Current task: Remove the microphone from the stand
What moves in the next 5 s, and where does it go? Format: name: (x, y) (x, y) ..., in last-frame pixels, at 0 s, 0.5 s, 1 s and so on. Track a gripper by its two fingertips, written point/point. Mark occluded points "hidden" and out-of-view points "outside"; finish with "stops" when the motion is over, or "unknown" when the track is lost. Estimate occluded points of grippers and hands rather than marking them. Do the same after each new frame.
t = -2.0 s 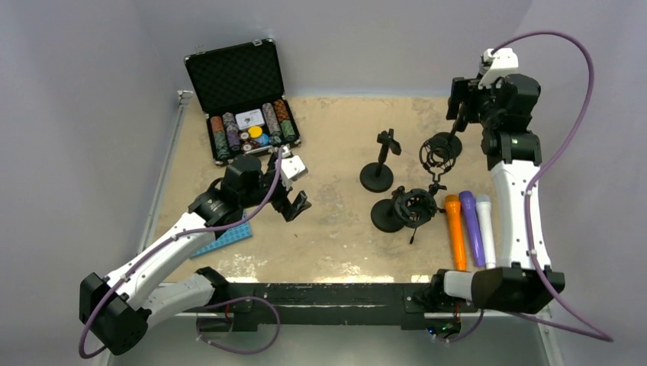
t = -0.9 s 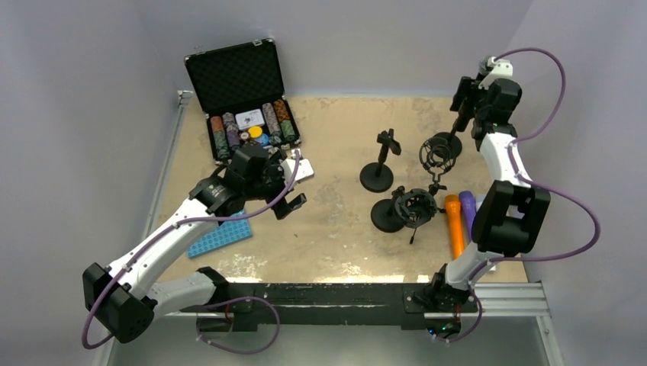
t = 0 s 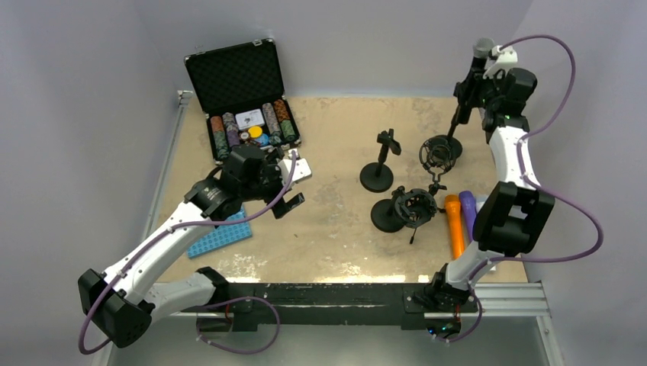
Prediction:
black microphone with silver head: (474, 80) (454, 20) (373, 34) (329, 102) (319, 154) (329, 171) (350, 183) stops
black microphone stand with ring clip: (454, 125) (431, 63) (358, 87) (328, 159) (329, 195) (335, 208) (341, 214) stops
robot's left gripper: (286, 173)/(299, 202) (284, 171)/(298, 201) (280, 167)/(293, 200) (276, 178)/(289, 211) (278, 189)/(289, 220) (280, 193)/(290, 225) (294, 186)/(303, 217) (327, 178)/(330, 208) (340, 176)/(340, 205) (343, 182)/(341, 211) (349, 182)/(347, 208)
robot's right gripper: (458, 86)/(473, 86) (435, 20)/(451, 15) (354, 39)/(363, 28) (314, 134)/(317, 121) (312, 177)/(313, 163) (317, 190)/(318, 175) (328, 198)/(329, 174) (342, 204)/(345, 179) (345, 202)/(348, 180) (342, 199)/(346, 178) (340, 195)/(342, 177)

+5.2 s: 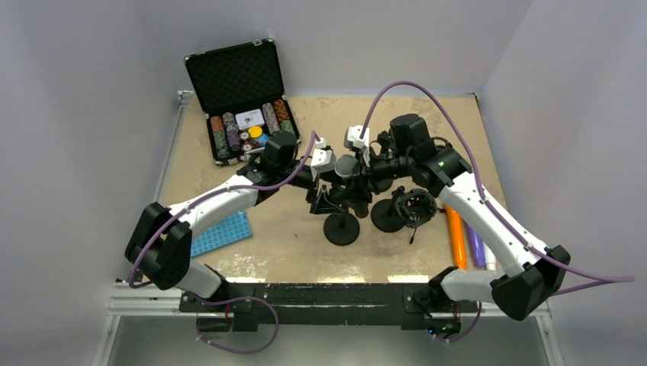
black microphone with silver head: (353, 184) (353, 183) (353, 182) (354, 184) (354, 184) (354, 184) (361, 168) (388, 129) (468, 160) (489, 207) hidden
robot's left gripper: (349, 186)/(345, 211) (348, 193)/(346, 208) (348, 191)/(345, 210) (353, 193)/(351, 207) (353, 193)/(351, 208) (352, 198)/(350, 207) (351, 198)/(349, 210) (349, 197)/(347, 212) (344, 200)/(342, 216) (337, 193)/(336, 220) (331, 187)/(333, 214)
robot's right gripper: (340, 196)/(342, 179) (340, 193)/(341, 182) (341, 192)/(342, 181) (342, 194)/(342, 182) (343, 195)/(343, 184) (343, 196)/(343, 185) (343, 183)/(343, 171) (367, 136)/(371, 119) (462, 149)/(477, 145) (482, 199)/(496, 197) (495, 203)/(508, 202)

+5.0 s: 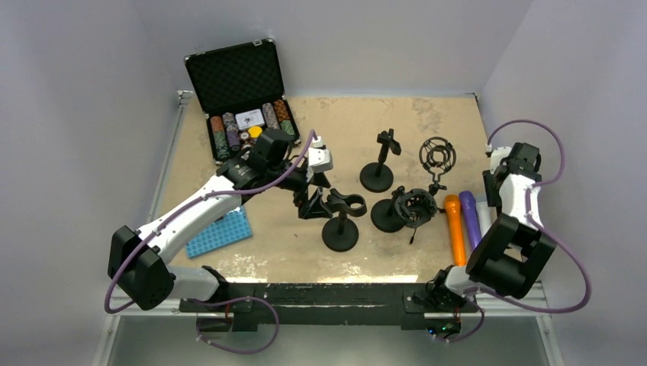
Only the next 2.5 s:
robot's left gripper: (330, 187)/(332, 214) (326, 187)/(329, 214) (323, 185)/(327, 213) (321, 183)/(326, 211) (313, 148)/(326, 177) (278, 102)/(307, 124)
robot's right gripper: (495, 205)/(507, 203) (488, 212)/(505, 210) (484, 215)/(504, 214) (481, 213)/(507, 212) (488, 161)/(522, 163) (495, 86)/(538, 91)

